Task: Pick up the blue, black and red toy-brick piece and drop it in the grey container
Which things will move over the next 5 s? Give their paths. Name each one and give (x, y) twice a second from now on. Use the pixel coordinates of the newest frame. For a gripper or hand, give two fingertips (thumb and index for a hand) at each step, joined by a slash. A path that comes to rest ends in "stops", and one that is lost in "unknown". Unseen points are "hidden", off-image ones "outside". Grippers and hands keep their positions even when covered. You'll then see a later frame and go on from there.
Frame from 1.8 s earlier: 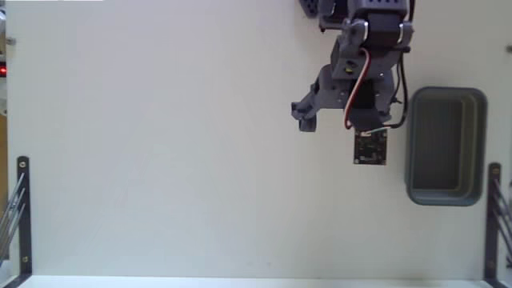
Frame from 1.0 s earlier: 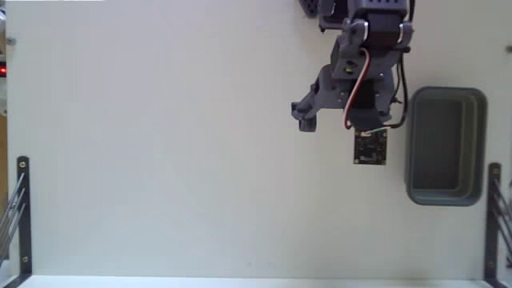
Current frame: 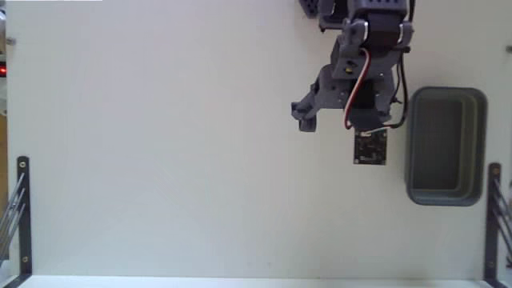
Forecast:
blue, black and red toy-brick piece: hidden hidden (288, 149) (329, 149) (343, 149) stops
hand: outside outside (300, 134)/(280, 166) (308, 103)/(296, 164) outside outside outside outside outside outside outside

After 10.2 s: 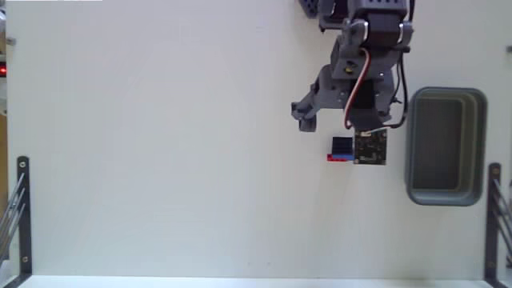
gripper: (348, 116)/(347, 51) (359, 115)/(352, 50) (368, 114)/(356, 49) (366, 114)/(355, 50) (366, 115)/(355, 50) (365, 128)/(355, 63) (364, 141)/(355, 76) (364, 150)/(355, 84) (364, 151)/(355, 85) (362, 152)/(353, 89) (359, 150)/(350, 88)

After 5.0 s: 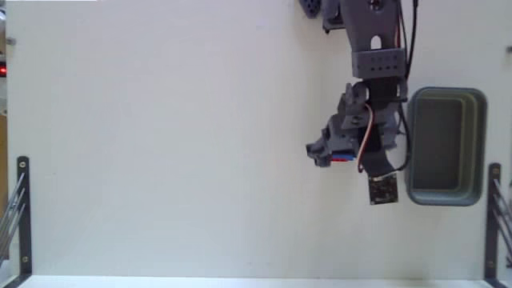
gripper: (359, 150)/(350, 88) (357, 149)/(349, 89) (355, 148)/(347, 89) (354, 147)/(346, 88) (354, 148)/(346, 89) (354, 148)/(346, 91) (354, 148)/(346, 94) (353, 149)/(346, 97) (353, 149)/(346, 100) (353, 149)/(347, 104) (353, 150)/(347, 107)

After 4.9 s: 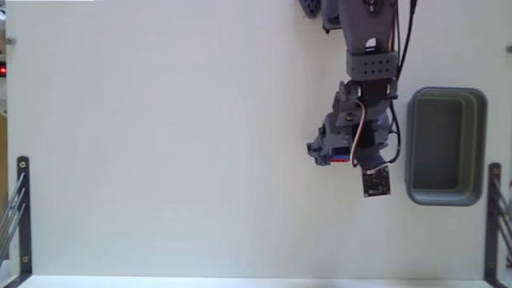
blue, black and red toy-brick piece: (344, 150) (344, 152) (343, 154) (343, 155) (343, 156) (343, 156) (343, 156) (343, 155) (343, 151) (346, 154) (352, 160)
gripper: (353, 149)/(347, 106) (353, 150)/(347, 109) (353, 150)/(347, 113) (353, 150)/(348, 116) (353, 151)/(348, 119) (352, 151)/(348, 121) (352, 151)/(348, 123) (352, 151)/(348, 123) (353, 147)/(349, 118) (357, 150)/(353, 120) (364, 157)/(360, 125)

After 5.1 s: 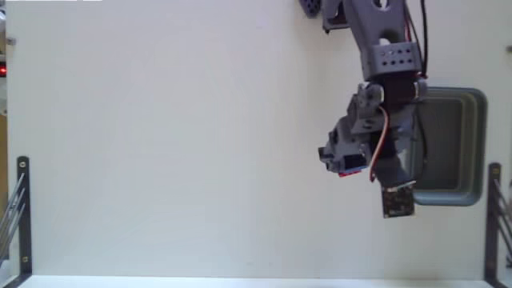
blue, black and red toy-brick piece: (353, 161) (356, 163) (357, 164) (357, 164) (357, 164) (358, 165) (366, 169) (390, 169) (414, 169) (437, 164) (454, 159)
gripper: (366, 158)/(361, 126) (370, 161)/(365, 128) (370, 161)/(365, 128) (370, 161)/(365, 128) (370, 161)/(365, 128) (370, 161)/(365, 128) (378, 165)/(372, 132) (399, 164)/(389, 132) (425, 164)/(410, 133) (448, 160)/(429, 130) (465, 156)/(444, 128)

